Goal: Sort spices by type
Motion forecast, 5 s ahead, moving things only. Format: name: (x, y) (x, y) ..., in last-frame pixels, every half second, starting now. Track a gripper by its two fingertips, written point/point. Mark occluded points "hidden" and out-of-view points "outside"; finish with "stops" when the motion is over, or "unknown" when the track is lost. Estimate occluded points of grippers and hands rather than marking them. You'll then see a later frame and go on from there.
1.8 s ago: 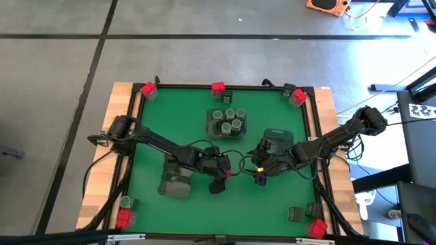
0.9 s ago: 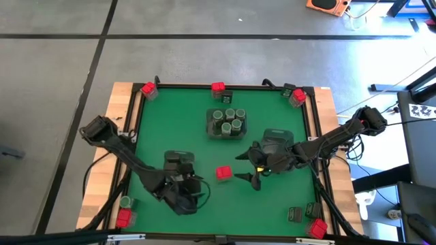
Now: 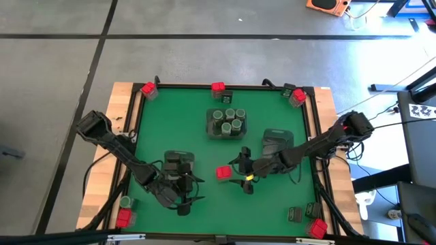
red-lidded spice jar: (223, 174) (223, 174) (226, 173) (246, 161) (271, 145) (273, 144) stops
robot's left gripper: (205, 182)/(205, 197) (205, 182)/(205, 197) (205, 182)/(205, 197) (205, 182)/(205, 197) (205, 180)/(206, 195) (205, 179)/(206, 193) (206, 178)/(207, 192) (206, 178)/(207, 192) (207, 176)/(208, 190) (205, 169)/(205, 183) (203, 166)/(204, 179)
robot's right gripper: (228, 179)/(228, 163) (224, 181)/(224, 166) (225, 178)/(225, 168) (246, 165)/(248, 155) (273, 149)/(278, 140) (273, 150)/(279, 143) (272, 143)/(278, 137) (271, 143)/(278, 136) (274, 135)/(285, 125) (286, 106)/(297, 99) (287, 97)/(300, 90)

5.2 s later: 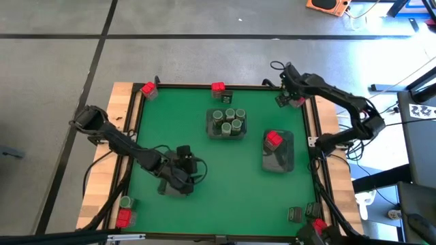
red-lidded spice jar: (297, 98) (297, 98) (297, 98) (297, 99) (292, 101) (287, 104) (290, 103) (287, 105) (286, 105) (290, 106) (283, 109)
robot's right gripper: (285, 99)/(297, 93) (288, 95)/(301, 88) (291, 98)/(303, 90) (292, 100)/(302, 93) (282, 105)/(291, 98) (286, 103)/(295, 95) (284, 105)/(293, 98) (283, 107)/(292, 99) (283, 104)/(293, 97) (283, 104)/(292, 97) (281, 107)/(290, 100)

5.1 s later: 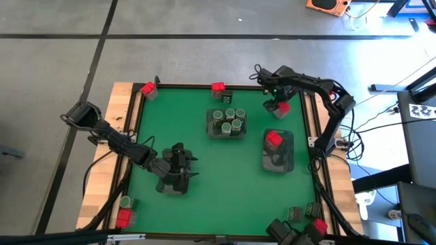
red-lidded spice jar: (281, 110) (281, 110) (281, 111) (279, 112) (281, 116) (283, 128) hidden hidden hidden hidden (271, 147)
robot's left gripper: (198, 160)/(199, 174) (198, 161)/(199, 174) (198, 161)/(199, 174) (198, 161)/(199, 174) (198, 161)/(199, 174) (198, 160)/(199, 174) (198, 159)/(200, 172) (198, 158)/(200, 171) (198, 158)/(200, 171) (201, 157)/(203, 170) (211, 148)/(212, 163)
robot's right gripper: (278, 107)/(288, 100) (279, 108)/(288, 101) (278, 113)/(287, 106) (276, 115)/(282, 110) (275, 112)/(281, 106) (279, 132)/(284, 125) (275, 160)/(278, 151) (275, 153)/(278, 145) (270, 153)/(274, 144) (278, 154)/(282, 141) (260, 158)/(264, 143)

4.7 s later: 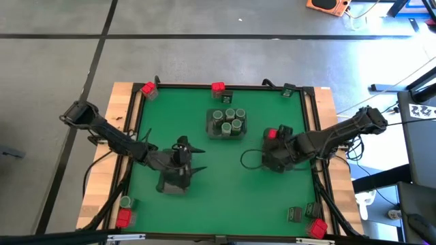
robot's left gripper: (206, 153)/(207, 167) (208, 135)/(212, 149) (185, 106)/(192, 118) (166, 89)/(179, 100) (155, 82)/(170, 91) (145, 85)/(160, 93) (147, 84)/(161, 93) (145, 83)/(157, 93) (150, 92)/(161, 102) (159, 96)/(163, 102) (171, 99)/(175, 106)
robot's right gripper: (269, 154)/(273, 140) (258, 160)/(262, 146) (244, 165)/(248, 150) (243, 164)/(246, 149) (241, 157)/(244, 142) (241, 157)/(244, 142) (241, 157)/(244, 142) (240, 158)/(243, 143) (240, 158)/(243, 144) (241, 160)/(243, 146) (256, 171)/(257, 155)

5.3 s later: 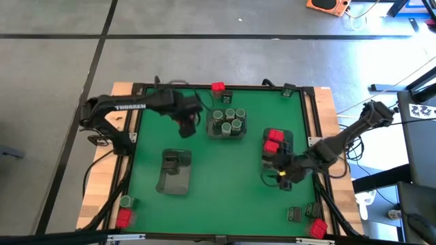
red-lidded spice jar: hidden hidden (254, 159) (269, 158) (268, 158) (263, 158) stops
robot's left gripper: (186, 113)/(189, 121) (220, 141)/(221, 150) (254, 152)/(254, 162) (274, 148)/(274, 158) (271, 153)/(271, 163) (266, 152)/(265, 163) (264, 156)/(264, 170) (245, 183)/(244, 198) (240, 189)/(240, 204) (240, 186)/(241, 201) (241, 184)/(242, 199)
robot's right gripper: (268, 176)/(268, 161) (286, 174)/(289, 160) (290, 173)/(292, 159) (290, 172)/(293, 157) (290, 173)/(293, 158) (289, 173)/(292, 158) (290, 175)/(292, 161) (291, 192)/(291, 177) (299, 217)/(294, 200) (298, 220)/(289, 205) (301, 224)/(290, 211)

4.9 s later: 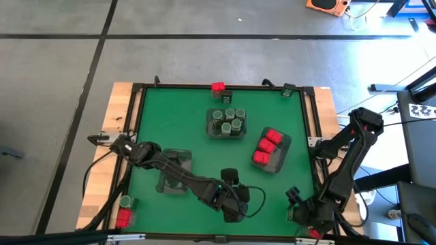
black spice tin: (294, 214) (293, 214) (276, 206) (244, 185) (240, 181) (235, 178) (234, 176) (234, 176) (234, 176) (227, 178) (217, 180)
robot's left gripper: (241, 184)/(242, 200) (241, 184)/(242, 199) (225, 186)/(226, 201) (205, 184)/(205, 198) (202, 182)/(203, 198) (203, 178)/(204, 194) (207, 174)/(211, 188) (228, 171)/(230, 186) (235, 171)/(235, 185) (236, 176)/(236, 181) (219, 177)/(219, 183)
robot's right gripper: (300, 224)/(289, 210) (296, 217)/(289, 209) (276, 209)/(274, 203) (247, 188)/(247, 182) (236, 179)/(237, 173) (235, 177)/(235, 172) (234, 181)/(234, 171) (254, 185)/(254, 170) (260, 187)/(262, 173) stops

